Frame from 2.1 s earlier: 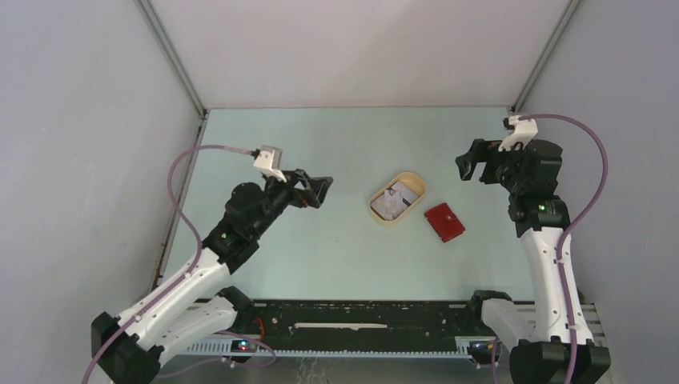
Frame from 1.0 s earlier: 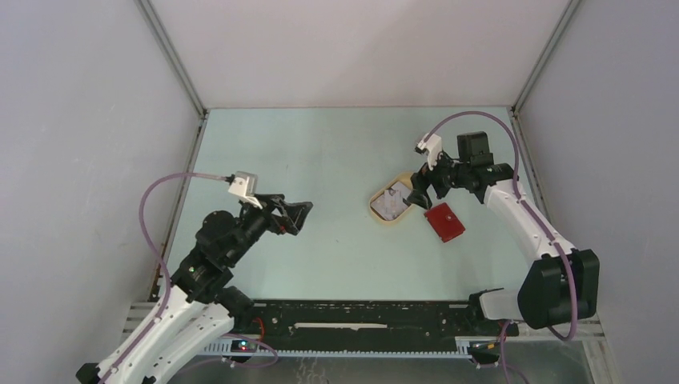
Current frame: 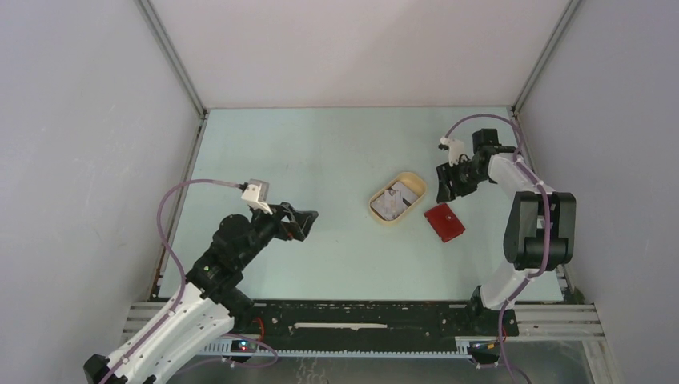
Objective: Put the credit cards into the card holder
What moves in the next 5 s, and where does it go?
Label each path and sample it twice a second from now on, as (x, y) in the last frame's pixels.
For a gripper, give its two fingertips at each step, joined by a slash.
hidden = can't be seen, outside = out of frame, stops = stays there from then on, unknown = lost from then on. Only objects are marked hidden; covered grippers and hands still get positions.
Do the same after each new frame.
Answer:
red card holder: (445, 222) (441, 224) (437, 226) (409, 253) (403, 263) (403, 263) (403, 263) (403, 263) (404, 263) (403, 260) (402, 255)
robot's left gripper: (292, 207)/(316, 212) (292, 207)/(317, 212) (295, 209)/(319, 214) (309, 215)/(328, 222) (332, 238)/(346, 244) (361, 247)/(372, 249) (378, 254)/(386, 254) (383, 257)/(389, 257) (388, 257)/(388, 257) (390, 255)/(390, 255) (387, 248)/(387, 248)
robot's right gripper: (437, 201)/(449, 196) (439, 212)/(453, 207) (432, 215)/(439, 212) (392, 250)/(395, 245) (392, 249)/(393, 235) (403, 261)/(399, 248) (403, 261)/(399, 251) (402, 259)/(400, 256) (402, 257)/(402, 257) (404, 245)/(404, 245) (406, 225)/(406, 225)

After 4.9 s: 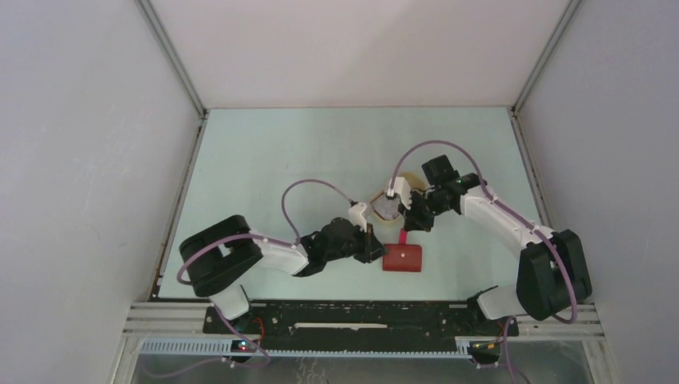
robot's left gripper: (388, 251)/(388, 251) (373, 251)/(376, 254) (363, 254)/(370, 261) (360, 247)/(369, 255) (365, 248)/(374, 256) (376, 245)/(384, 251) (383, 242)/(390, 248) (377, 242)/(384, 248) (381, 256)/(388, 259) (360, 233)/(371, 239) (330, 227)/(351, 238)
robot's right gripper: (405, 229)/(405, 229) (410, 225)/(410, 225) (404, 235)/(404, 235) (418, 221)/(418, 221) (435, 231)/(435, 231) (441, 231)/(445, 228) (419, 222)/(420, 219) (418, 244)/(418, 244) (414, 231)/(414, 231) (399, 249)/(401, 226) (390, 281)/(388, 273)

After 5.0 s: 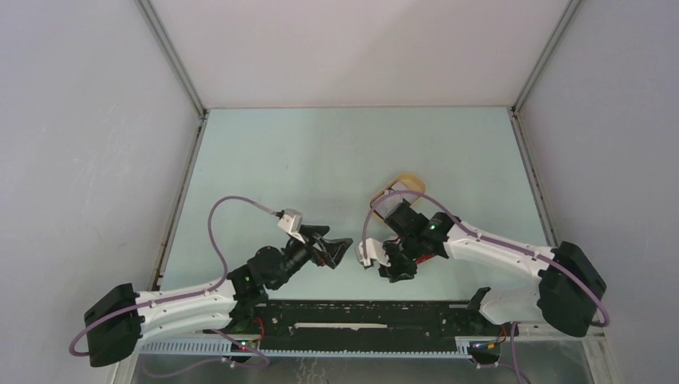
robot's left gripper: (330, 227)/(351, 238) (324, 233)/(346, 241) (325, 236)/(347, 244) (329, 240)/(351, 248) stops
robot's right gripper: (390, 282)/(388, 273) (394, 273)/(392, 261) (397, 271)/(396, 257) (396, 268)/(398, 251) (390, 264)/(397, 246) (391, 262)/(399, 244) (393, 258)/(400, 244) (398, 252)/(406, 239) (407, 247)/(416, 234) (416, 243)/(426, 230) (423, 240)/(434, 228)

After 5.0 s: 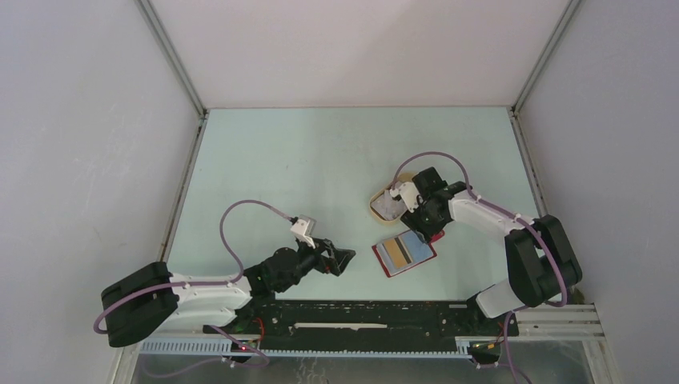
robot's left gripper: (333, 242)/(354, 251) (336, 243)/(356, 252) (344, 244)/(362, 254) (355, 248)/(371, 256) (357, 249)/(373, 257) (350, 242)/(366, 251) (333, 218)/(357, 231) (329, 202)/(354, 214) (358, 184)/(382, 195) (353, 196)/(372, 202) (359, 196)/(376, 201)
robot's right gripper: (423, 240)/(434, 228) (429, 235)/(440, 224) (416, 230)/(422, 222) (412, 245)/(412, 245) (401, 253)/(401, 253) (404, 242)/(404, 241) (407, 211)/(414, 192) (397, 218)/(401, 204) (406, 206)/(414, 196) (398, 186)/(407, 186) (394, 188)/(403, 189)

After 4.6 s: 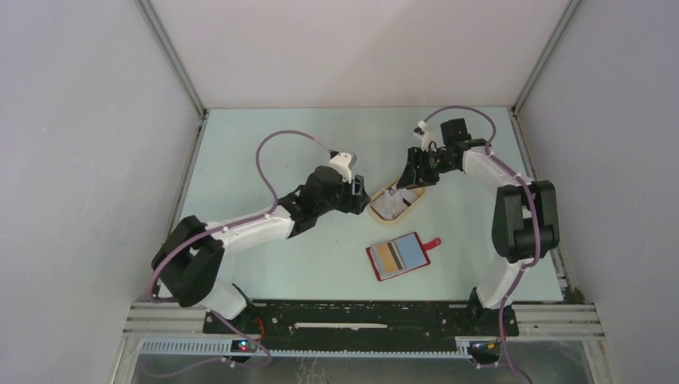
robot's left gripper: (353, 194)/(369, 199) (361, 196)/(379, 201) (364, 198)/(381, 203) stops
robot's right gripper: (397, 187)/(406, 187) (394, 190)/(404, 191) (398, 186)/(409, 185) (398, 189)/(411, 188) (396, 194)/(406, 193) (395, 193)/(401, 193) (392, 195)/(397, 197) stops

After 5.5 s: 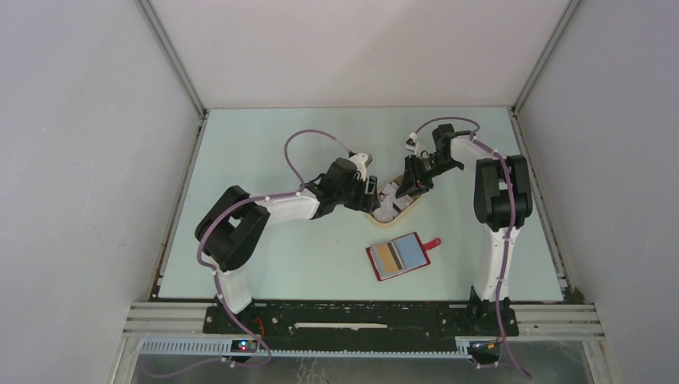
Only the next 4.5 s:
white credit card: (390, 194) (392, 194) (395, 194) (397, 194) (400, 191) (405, 182) (409, 170) (405, 179) (391, 195) (384, 200)
robot's left gripper: (363, 200)/(379, 205) (362, 202)/(378, 207) (361, 203)/(377, 208) (360, 204)/(376, 209) (359, 206)/(375, 210) (353, 199)/(368, 205) (353, 202)/(365, 209) (358, 193)/(365, 204) (365, 188)/(371, 197) (372, 194)/(374, 197)
robot's right gripper: (397, 196)/(401, 197) (400, 194)/(403, 196) (402, 193)/(405, 195) (404, 190)/(405, 191) (407, 191)/(407, 191) (412, 179)/(412, 179) (416, 171)/(416, 171) (416, 175)/(416, 175) (397, 198)/(397, 198) (388, 200)/(388, 200)

